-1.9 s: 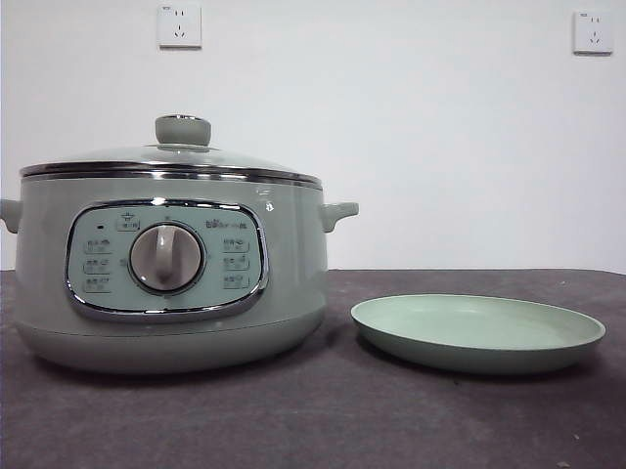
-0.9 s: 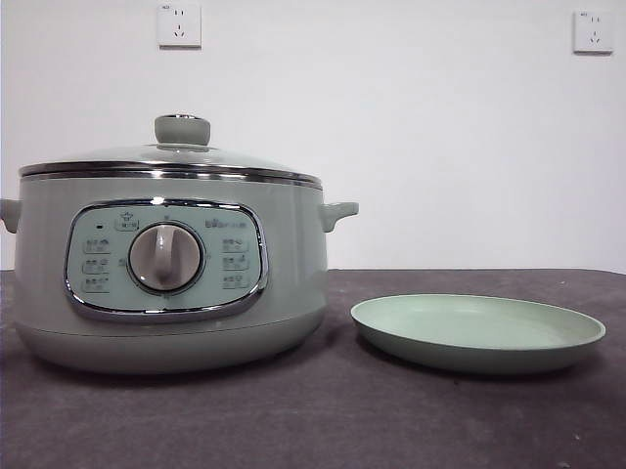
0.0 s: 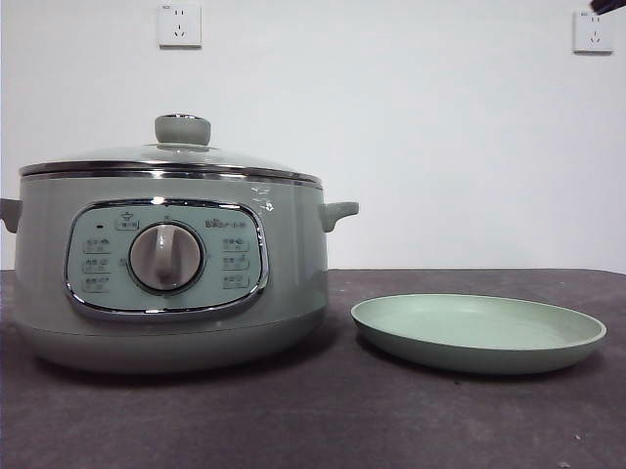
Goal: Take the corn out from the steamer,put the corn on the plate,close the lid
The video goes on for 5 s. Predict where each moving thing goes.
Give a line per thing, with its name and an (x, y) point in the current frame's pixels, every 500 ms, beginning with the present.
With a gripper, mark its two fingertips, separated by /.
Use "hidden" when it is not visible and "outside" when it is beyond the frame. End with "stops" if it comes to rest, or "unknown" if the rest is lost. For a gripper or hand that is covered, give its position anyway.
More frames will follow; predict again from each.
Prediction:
glass steamer lid with knob: (172, 156) (172, 156) (172, 156) (172, 156) (172, 156) (122, 82) hidden hidden hidden hidden (44, 3)
left gripper: outside (24, 34)/(72, 0) (80, 76)/(135, 22) (153, 110)/(214, 85) (168, 143)/(211, 138) (115, 59)/(159, 54) outside outside outside outside outside
right gripper: (591, 4)/(598, 13) (553, 28)/(594, 73) (537, 11)/(606, 87) (537, 11)/(606, 87) (537, 11)/(606, 87) (432, 1)/(499, 70) (266, 67)/(345, 122) (163, 153)/(248, 174) (159, 246)/(216, 254) (166, 255)/(201, 260) (243, 112)/(280, 104)

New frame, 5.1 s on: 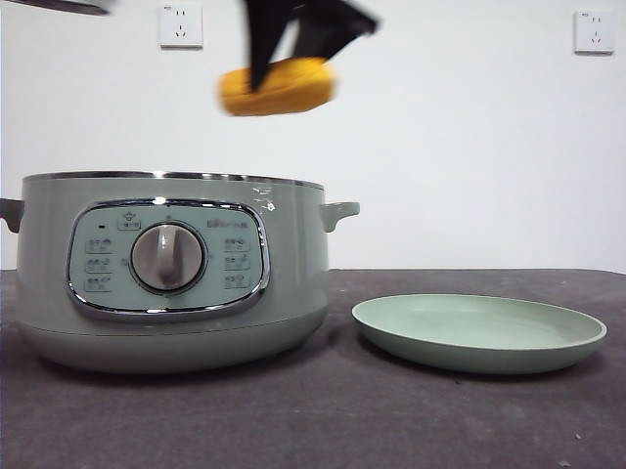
glass steamer lid with knob: (44, 3) (75, 11) (83, 16) (87, 19) (101, 31) (132, 74) (163, 132) (172, 156) stops
yellow corn cob: (277, 87) (441, 112) (498, 213) (487, 297) (486, 312) (485, 319) stops
left gripper: outside outside outside outside outside (135, 70)/(184, 67) (157, 113)/(203, 110) (165, 139)/(216, 132) (159, 125)/(234, 108) outside outside
right gripper: (254, 91)/(291, 82) (415, 123)/(447, 110) (471, 228)/(498, 210) (457, 306)/(494, 291) (440, 309)/(504, 299) (443, 232)/(518, 230) (496, 145)/(576, 145) (529, 124)/(610, 123) (537, 97)/(600, 98) (573, 24)/(581, 31) (622, 53)/(624, 62)

